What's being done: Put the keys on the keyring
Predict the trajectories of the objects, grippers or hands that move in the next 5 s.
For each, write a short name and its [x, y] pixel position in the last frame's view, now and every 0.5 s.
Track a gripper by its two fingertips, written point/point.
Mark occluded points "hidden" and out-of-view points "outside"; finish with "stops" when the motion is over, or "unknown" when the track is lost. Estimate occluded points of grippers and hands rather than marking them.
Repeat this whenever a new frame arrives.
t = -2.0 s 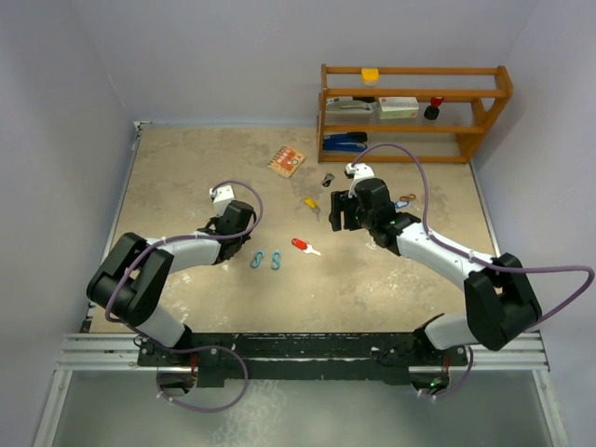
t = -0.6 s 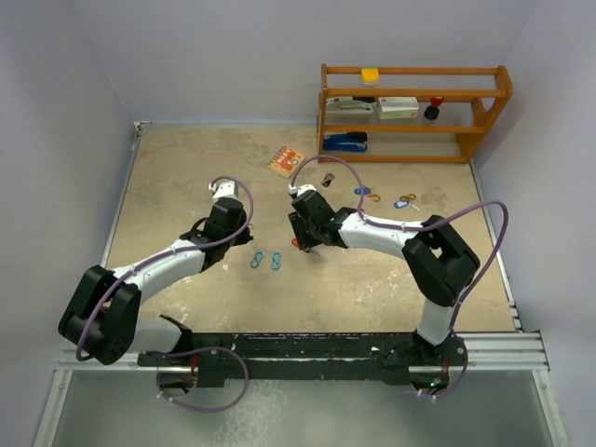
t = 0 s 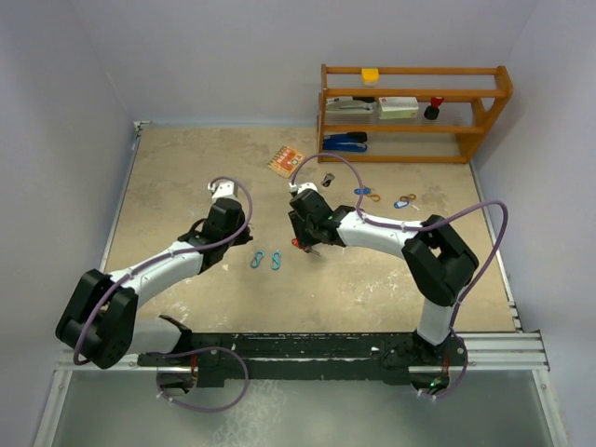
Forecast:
key with red tag: [304, 247] [304, 247] [304, 247] [305, 247] [307, 248] [307, 248] [308, 241] [302, 236] [295, 233] stops
black S-shaped clip: [249, 227] [249, 225] [249, 226] [249, 227] [249, 228] [249, 229] [253, 228] [265, 227] [279, 227] [284, 228] [287, 228]
robot's left gripper: [246, 230]/[248, 229] [247, 228]/[249, 228] [248, 228]/[250, 228] [247, 230]/[249, 230] [247, 230]/[249, 230] [247, 231]/[249, 230] [251, 231]/[253, 230] [263, 228]/[265, 228] [278, 229]/[280, 230] [283, 230]/[285, 230] [285, 230]/[287, 230]
robot's right gripper: [301, 240]/[313, 235] [304, 240]/[318, 235] [303, 242]/[317, 238] [303, 242]/[313, 238] [307, 242]/[310, 241] [309, 241]/[309, 241] [308, 232]/[308, 232] [303, 229]/[303, 229] [295, 226]/[295, 226] [294, 230]/[294, 230] [294, 231]/[294, 231]

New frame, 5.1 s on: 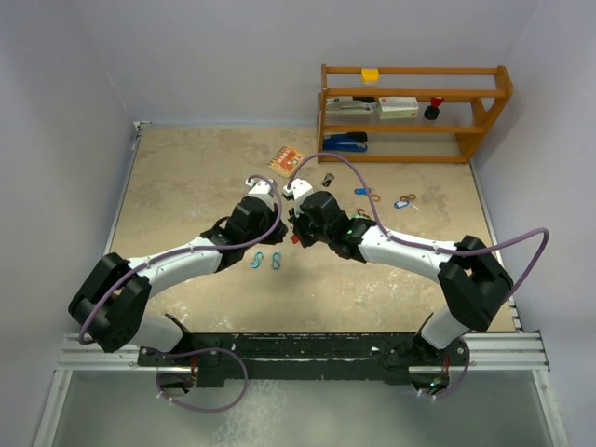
black S-shaped clip: [287, 228] [288, 228] [289, 229] [290, 229] [290, 229] [291, 230] [292, 250] stops
robot's left gripper: [286, 229]/[287, 229] [287, 230]/[289, 230] [288, 231]/[290, 231] [289, 230]/[291, 230] [288, 232]/[290, 232] [288, 233]/[290, 233] [283, 231]/[295, 233] [259, 223]/[279, 223] [237, 222]/[259, 217] stops
robot's right gripper: [294, 231]/[294, 231] [293, 231]/[293, 231] [293, 230]/[293, 230] [294, 229]/[294, 229] [295, 228]/[295, 228] [298, 226]/[298, 226] [302, 221]/[302, 221] [299, 233]/[307, 227] [287, 240]/[299, 232] [284, 241]/[296, 233] [291, 236]/[291, 236]

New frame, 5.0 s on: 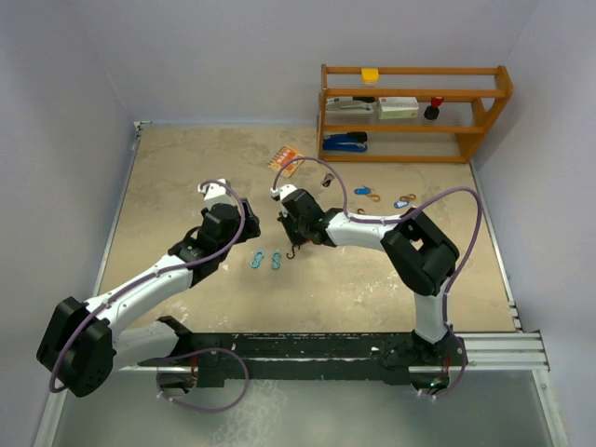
key with red tag: [303, 240] hidden hidden hidden hidden [404, 230] hidden hidden hidden hidden hidden
black S-shaped clip: [292, 251] hidden hidden hidden [394, 228] [394, 226] hidden hidden hidden hidden hidden
robot's left gripper: [235, 224]/[257, 219] [236, 225]/[257, 220] [237, 226]/[259, 221] [240, 226]/[261, 221] [240, 229]/[264, 224] [239, 235]/[263, 230] [238, 254]/[260, 251] [242, 258]/[263, 257] [244, 257]/[262, 256] [249, 257]/[261, 257] [255, 257]/[256, 257]
robot's right gripper: [291, 236]/[291, 236] [303, 206]/[303, 206] [338, 186]/[338, 186] [388, 197]/[388, 197] [402, 213]/[402, 213] [392, 208]/[414, 215] [337, 208]/[359, 206] [330, 210]/[351, 208] stops

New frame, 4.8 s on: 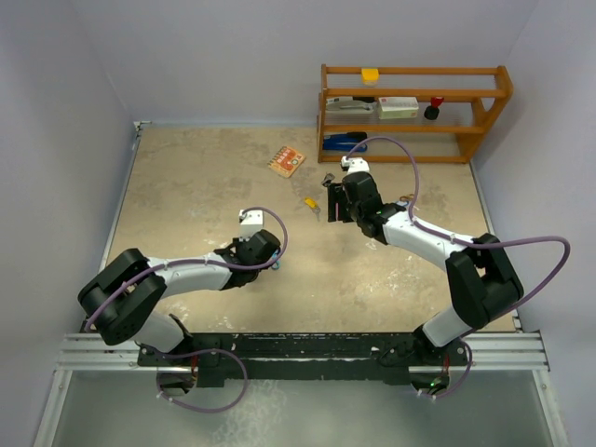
key with yellow tag: [313, 207] [313, 207] [313, 207] [314, 208] [312, 216] [311, 221] hidden hidden hidden hidden hidden
robot's left gripper: [255, 257]/[256, 257] [256, 253]/[258, 253] [261, 237]/[263, 237] [259, 239]/[261, 239] [257, 242]/[259, 242] stops
robot's right gripper: [330, 209]/[351, 206] [324, 203]/[345, 200] [310, 206]/[328, 201] [303, 208]/[320, 203] [295, 214]/[311, 209] [288, 222]/[303, 216] [295, 223]/[308, 217] [295, 223]/[307, 218] [302, 220]/[309, 218] [307, 219]/[311, 218] [313, 219]/[313, 219]

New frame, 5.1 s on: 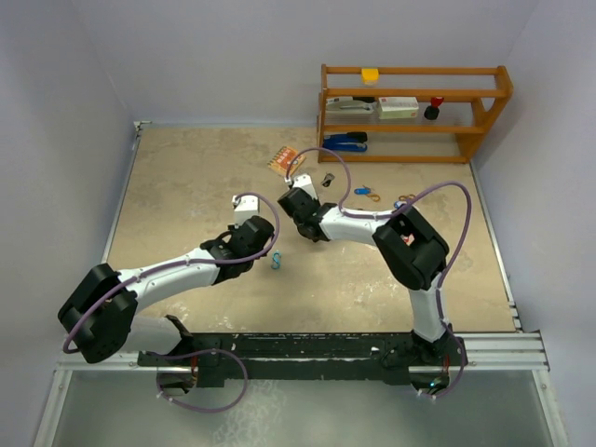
key with yellow tag: hidden [314, 231] hidden [314, 231] hidden hidden hidden hidden [313, 224] [305, 231] [299, 237]
robot's left gripper: [253, 241]/[255, 241] [255, 240]/[257, 240] [255, 240]/[257, 240] [255, 240]/[257, 239] [255, 240]/[257, 239] [255, 240]/[257, 239] [255, 240]/[257, 239] [257, 240]/[258, 240] [268, 234]/[270, 234] [281, 230]/[283, 230] [289, 228]/[291, 229]
robot's right gripper: [315, 220]/[315, 220] [311, 213]/[311, 213] [300, 227]/[316, 219] [301, 223]/[315, 216] [303, 226]/[314, 221] [305, 226]/[312, 223] [307, 226]/[310, 225] [314, 224]/[314, 224] [310, 220]/[310, 220] [299, 228]/[299, 228] [297, 232]/[297, 232]

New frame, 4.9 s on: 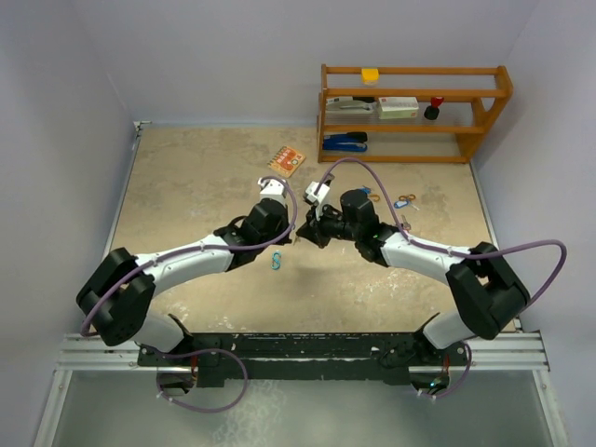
key with yellow tag: [299, 237] [299, 237] [299, 237] [298, 237] [298, 237] [297, 238] [295, 241] [298, 238] [302, 233] [305, 229] [318, 219]
robot's left gripper: [288, 228]/[290, 228] [290, 229]/[292, 229] [291, 230]/[293, 230] [292, 231]/[294, 231] [292, 233]/[294, 233] [292, 233]/[293, 233] [292, 237]/[293, 237] [283, 236]/[298, 239] [285, 234]/[293, 235] [288, 234]/[289, 235] [261, 226]/[283, 226]
robot's right gripper: [297, 232]/[297, 232] [296, 233]/[296, 233] [296, 234]/[296, 234] [296, 232]/[296, 232] [297, 231]/[297, 231] [298, 229]/[298, 229] [298, 229]/[298, 229] [299, 229]/[299, 229] [300, 227]/[300, 227] [301, 226]/[301, 226] [316, 215]/[316, 215]

